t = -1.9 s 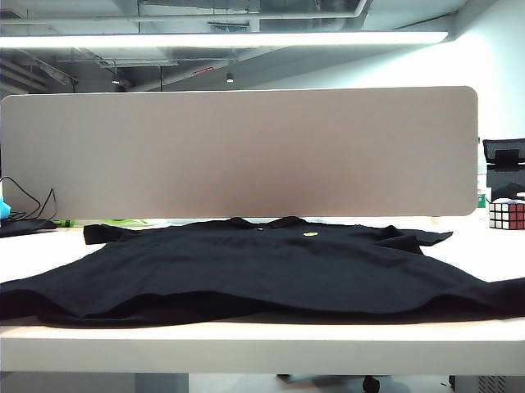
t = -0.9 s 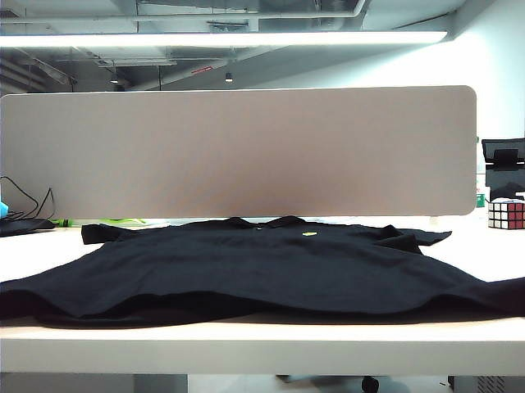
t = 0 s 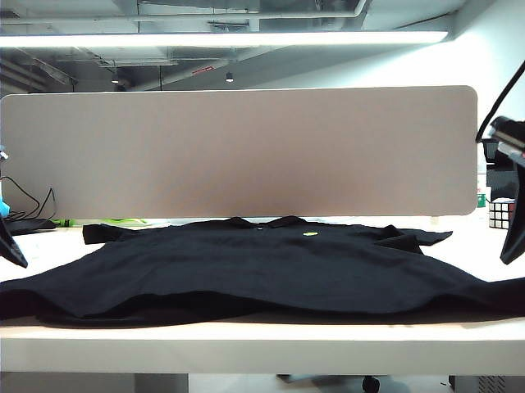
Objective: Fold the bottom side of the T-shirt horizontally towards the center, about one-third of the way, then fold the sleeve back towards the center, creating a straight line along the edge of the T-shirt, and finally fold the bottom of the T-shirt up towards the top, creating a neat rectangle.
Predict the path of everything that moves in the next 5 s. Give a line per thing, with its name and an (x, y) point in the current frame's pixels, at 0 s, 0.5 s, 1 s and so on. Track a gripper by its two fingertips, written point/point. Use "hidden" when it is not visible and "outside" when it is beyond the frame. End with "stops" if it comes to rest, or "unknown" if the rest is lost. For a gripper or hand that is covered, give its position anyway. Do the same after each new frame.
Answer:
black polo T-shirt: (262, 272) (262, 272) (262, 272) (262, 264) (262, 203) (262, 193) (263, 245) (264, 256) stops
robot's left gripper: outside/(21, 274) outside/(16, 281) outside/(20, 291) outside/(4, 301) outside (35, 95)/(39, 92) (115, 187)/(128, 179) (55, 206)/(94, 190) (56, 246)/(94, 229) (73, 246)/(103, 232) (92, 246)/(96, 244)
robot's right gripper: (505, 259)/outside (507, 262)/outside (470, 279)/(521, 305) (496, 286)/(500, 289) outside (476, 115)/(480, 118) (406, 167)/(427, 178) (481, 191)/outside (484, 226)/outside (465, 230)/(507, 252) (471, 247)/(478, 250)

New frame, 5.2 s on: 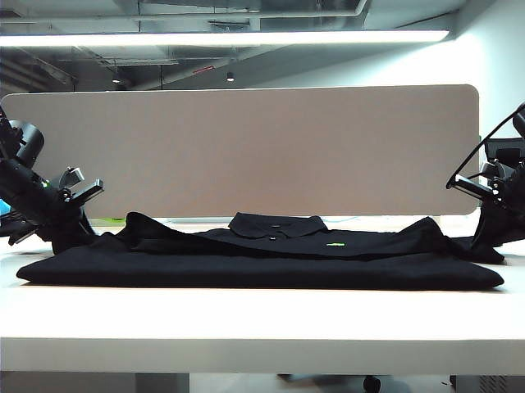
black polo T-shirt: (264, 256) (267, 251) (266, 251) (266, 257) (266, 257) (266, 257) (266, 257) (266, 257) (265, 241) (264, 201) (266, 194)
robot's left gripper: (94, 245)/(98, 243) (109, 190)/(111, 189) (221, 179)/(224, 177) (152, 195)/(188, 178) (19, 251)/(56, 226) (2, 289)/(43, 264) (13, 288)/(53, 262) (53, 288)/(90, 263) (68, 285)/(73, 282) outside (38, 106)/(42, 103)
robot's right gripper: (475, 249)/(478, 250) (461, 190)/(464, 191) (350, 184)/(352, 186) (361, 151)/(406, 171) (469, 168)/outside (483, 219)/outside (468, 246)/outside (429, 247)/(483, 290) (450, 277)/(454, 281) (494, 129)/(498, 133) (468, 125)/(472, 128)

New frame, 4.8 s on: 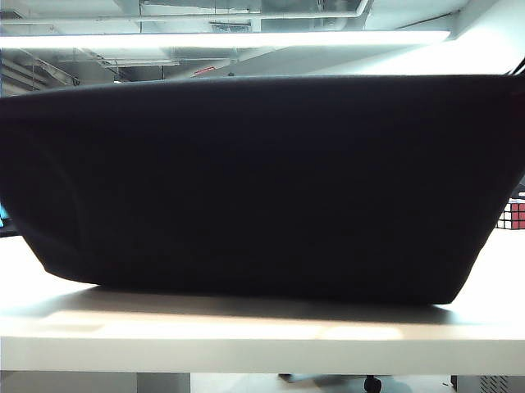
black polo T-shirt: (261, 187) (273, 203) (285, 220) (297, 237) (297, 252) stops
robot's left gripper: outside (99, 135)/(102, 133) (153, 169)/(156, 168) (151, 181)/(169, 172) (140, 153)/(162, 137) (119, 104)/(121, 101) (40, 65)/(43, 63) outside outside outside outside
robot's right gripper: (513, 88)/(518, 93) (419, 155)/(422, 158) (406, 179)/(408, 181) (438, 174)/(463, 190) (446, 149)/(487, 188) (479, 61)/(481, 63) outside outside outside outside outside

